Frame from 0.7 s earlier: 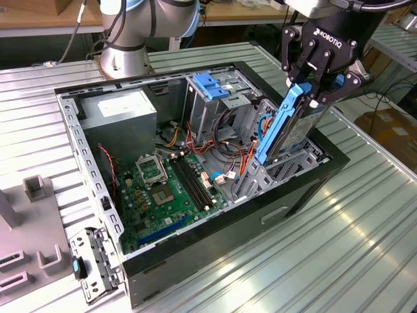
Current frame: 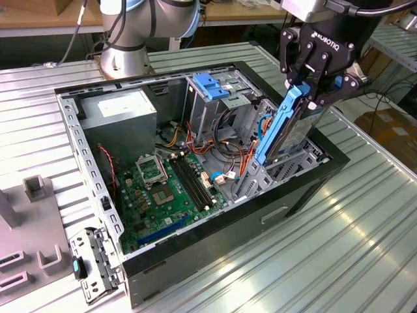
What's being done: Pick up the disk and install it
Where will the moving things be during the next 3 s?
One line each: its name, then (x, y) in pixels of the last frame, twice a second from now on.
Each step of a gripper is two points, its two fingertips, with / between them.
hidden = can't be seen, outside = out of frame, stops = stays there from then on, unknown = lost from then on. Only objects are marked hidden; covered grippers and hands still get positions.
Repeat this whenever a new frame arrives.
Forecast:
hard disk in blue caddy: (293, 124) (293, 124) (284, 140) (266, 171) stops
gripper: (290, 103)/(302, 114) (291, 103)/(302, 114) (289, 102)/(305, 116) (289, 102)/(304, 116) (293, 111)/(299, 116) (297, 117)/(297, 117) (298, 121)/(298, 121)

